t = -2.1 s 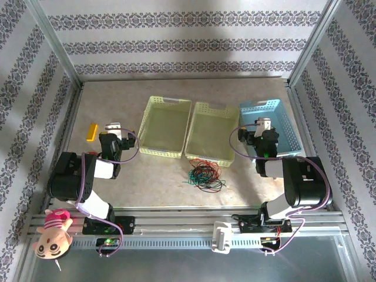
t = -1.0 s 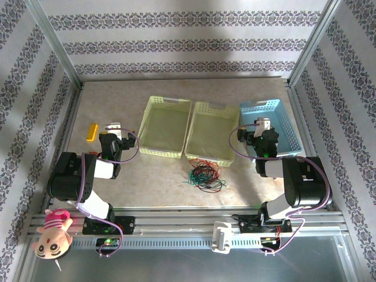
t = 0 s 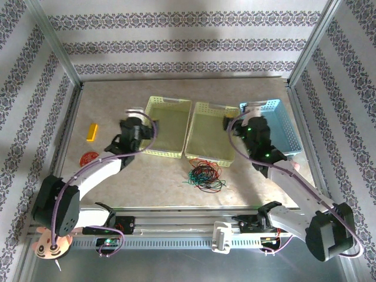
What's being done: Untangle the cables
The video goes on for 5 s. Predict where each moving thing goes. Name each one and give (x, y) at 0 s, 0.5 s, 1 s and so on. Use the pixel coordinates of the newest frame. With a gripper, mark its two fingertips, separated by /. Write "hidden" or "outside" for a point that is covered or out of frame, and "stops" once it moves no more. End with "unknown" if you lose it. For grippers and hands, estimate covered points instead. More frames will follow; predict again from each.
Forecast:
yellow-green basket: (165, 127) (164, 126) (164, 125) (164, 124) (164, 119) (159, 117) stops
yellow-green basket: (212, 134) (212, 134) (212, 134) (213, 132) (212, 125) (206, 116) stops
red cable: (207, 169) (207, 169) (207, 169) (207, 169) (209, 169) (209, 169) (209, 169) (210, 169) (211, 166) (215, 160) (224, 151)
red cable: (206, 170) (206, 170) (206, 170) (207, 170) (209, 170) (209, 170) (209, 170) (209, 170) (210, 168) (212, 165) (216, 162)
red cable: (204, 169) (204, 169) (204, 169) (205, 169) (207, 169) (207, 169) (207, 169) (207, 168) (207, 166) (208, 163) (210, 162)
black cables: (207, 179) (207, 179) (207, 179) (207, 179) (207, 179) (207, 179) (207, 179) (207, 178) (207, 176) (207, 173) (206, 170)
robot's left gripper: (131, 120)/(153, 120) (168, 142)/(188, 149) (177, 155)/(194, 167) (175, 151)/(193, 162) (184, 144)/(202, 154) (186, 132)/(205, 144) (188, 160)/(202, 176) (186, 163)/(199, 176) (189, 163)/(198, 172) (189, 163)/(198, 171) (189, 161)/(198, 168)
robot's right gripper: (229, 115)/(250, 115) (202, 154)/(216, 148) (220, 151)/(236, 149) (234, 151)/(245, 154) (229, 145)/(235, 147) (222, 122)/(234, 124) (215, 158)/(222, 158) (216, 165)/(221, 165) (218, 165)/(225, 165) (224, 168)/(225, 168) (241, 147)/(241, 147)

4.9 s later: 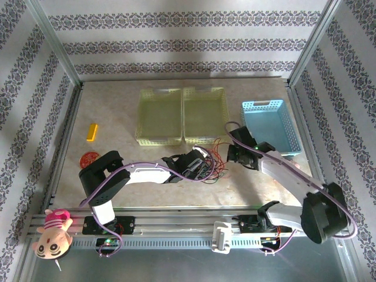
red cable: (219, 155) (244, 136) (286, 109) (267, 126) stops
red cable: (215, 163) (222, 157) (230, 156) (230, 156) (231, 158) (232, 160) (233, 162) (233, 162) (233, 162) (236, 149) (267, 100)
robot's right gripper: (235, 154)/(235, 154) (270, 123)/(270, 123) (310, 101)/(310, 101) (285, 121)/(285, 121) (266, 127)/(275, 134) (244, 152)/(253, 158) (247, 153)/(248, 154) (248, 162)/(258, 168) (248, 174)/(253, 177) (252, 146)/(252, 146) (290, 96)/(290, 96)

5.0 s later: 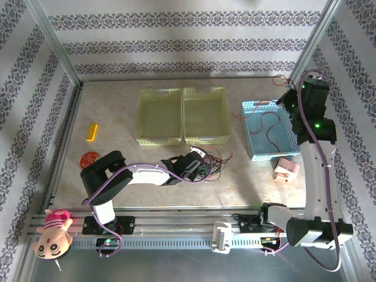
red cable: (267, 100) (277, 120) (278, 137) stops
red cable: (214, 159) (214, 159) (214, 159) (214, 159) (214, 159) (214, 158) (217, 152) (238, 136) (276, 114) (284, 113) (276, 117)
robot's right gripper: (290, 96)/(290, 96) (285, 119)/(285, 119) (270, 132)/(278, 140) (272, 127)/(281, 137) (217, 156)/(227, 158) (214, 154)/(224, 155) (221, 154)/(221, 154) (253, 126)/(253, 126) (304, 107)/(304, 107) (310, 105)/(310, 105) (298, 117)/(298, 117)

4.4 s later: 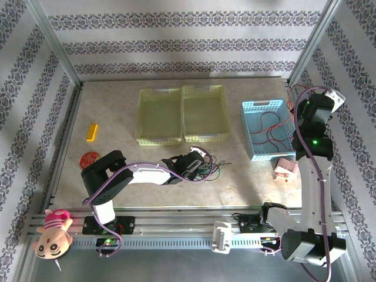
red cable: (285, 112) (278, 116) (271, 121) (264, 125) stops
green cable: (207, 168) (207, 168) (207, 168) (207, 168) (207, 168) (207, 168) (207, 168) (207, 168) (207, 168) (228, 152) (229, 147)
green cable: (202, 170) (202, 170) (202, 170) (202, 170) (202, 170) (202, 170) (202, 170) (202, 170) (202, 170) (226, 158) (229, 153)
black cables: (207, 167) (207, 167) (207, 167) (207, 167) (207, 167) (207, 167) (207, 167) (207, 167) (207, 167) (226, 155) (227, 153)
robot's right gripper: (313, 104)/(313, 104) (299, 114)/(299, 114) (285, 122)/(293, 129) (234, 146)/(243, 148) (223, 167)/(227, 168) (232, 159)/(232, 159) (228, 151)/(234, 152) (223, 163)/(229, 164) (225, 166)/(225, 166) (239, 145)/(239, 145) (260, 128)/(260, 128)

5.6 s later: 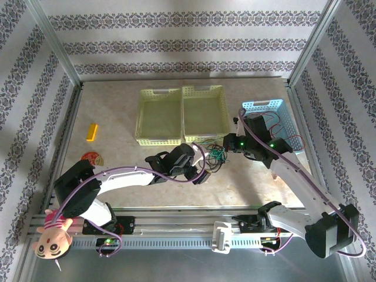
green cable: (215, 149) (216, 149) (216, 148) (225, 143) (240, 135) (222, 140) (214, 141) (218, 140) (225, 137) stops
green cable: (217, 155) (217, 154) (216, 154) (221, 153) (231, 151) (220, 152) (209, 154) (204, 155) (200, 156) (198, 157) (200, 159)
black cables: (214, 158) (214, 158) (213, 158) (212, 159) (213, 160) (207, 160) (200, 164) (197, 165) (195, 166) (194, 166) (197, 165)
robot's left gripper: (193, 156)/(207, 172) (193, 152)/(206, 164) (208, 156)/(212, 160) (198, 157)/(198, 157) (183, 163)/(183, 163) (179, 150)/(192, 159) (197, 146)/(209, 157) (204, 151)/(204, 151) (190, 160)/(190, 160) (190, 158)/(190, 158) (177, 165)/(187, 172)
robot's right gripper: (224, 142)/(224, 142) (225, 139)/(225, 139) (227, 138)/(227, 138) (252, 131)/(252, 131) (273, 129)/(273, 129) (232, 132)/(232, 132) (222, 133)/(222, 133) (227, 129)/(227, 129) (250, 124)/(250, 124) (267, 127)/(267, 127) (250, 121)/(250, 121)

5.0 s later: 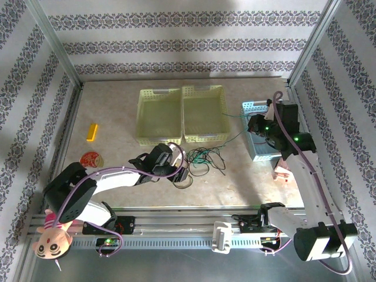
green cable: (227, 136) (222, 138) (222, 138) (230, 134) (249, 133) (260, 115) (241, 100) (207, 102) (201, 113) (200, 118) (200, 119)
black cables: (197, 165) (193, 166) (193, 166) (191, 164) stops
robot's left gripper: (177, 165)/(187, 172) (191, 147)/(199, 153) (202, 153)/(205, 156) (198, 154)/(200, 156) (194, 156)/(195, 156) (192, 158)/(192, 158) (192, 159)/(193, 160) (185, 153)/(186, 154) (181, 154)/(182, 154) (180, 154)/(181, 155) (182, 152)/(183, 152)
robot's right gripper: (251, 121)/(251, 121) (240, 124)/(240, 124) (239, 124)/(239, 124) (252, 123)/(252, 123) (280, 125)/(280, 125) (281, 112)/(281, 112) (266, 97)/(266, 97) (226, 91)/(226, 91) (214, 113)/(214, 113) (211, 121)/(218, 119) (216, 120)/(225, 119)

